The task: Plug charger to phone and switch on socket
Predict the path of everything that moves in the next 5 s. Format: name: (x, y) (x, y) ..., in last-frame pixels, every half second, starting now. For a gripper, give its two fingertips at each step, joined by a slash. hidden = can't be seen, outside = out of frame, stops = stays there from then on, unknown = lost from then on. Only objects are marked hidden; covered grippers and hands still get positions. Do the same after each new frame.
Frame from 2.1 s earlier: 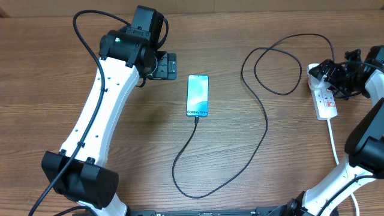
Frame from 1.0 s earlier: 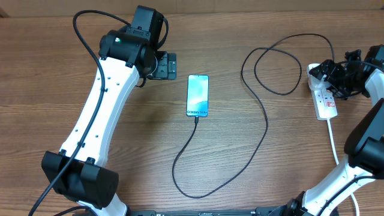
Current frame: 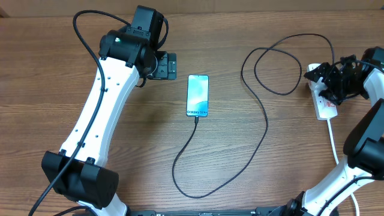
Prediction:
robot's left gripper: (137, 71)/(169, 71) (137, 71)/(169, 71) (137, 71)/(169, 71) (137, 71)/(169, 71) (137, 71)/(169, 71) (133, 56)/(167, 55) (119, 73)/(154, 75) (91, 103)/(128, 106) (86, 112)/(122, 114) (94, 119)/(127, 120) (108, 125)/(139, 129)
robot's right gripper: (306, 77)/(320, 93) (324, 75)/(341, 95) (337, 70)/(357, 94) stops

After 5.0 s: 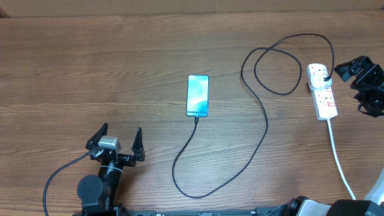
robot's right gripper: (337, 70)/(357, 94) (337, 70)/(357, 94) (337, 70)/(357, 94) (337, 70)/(357, 94) (338, 71)/(358, 94) (330, 58)/(355, 76) (279, 72)/(308, 72) (274, 104)/(304, 102) (269, 117)/(297, 115) (270, 122)/(298, 121) (272, 121)/(300, 120)

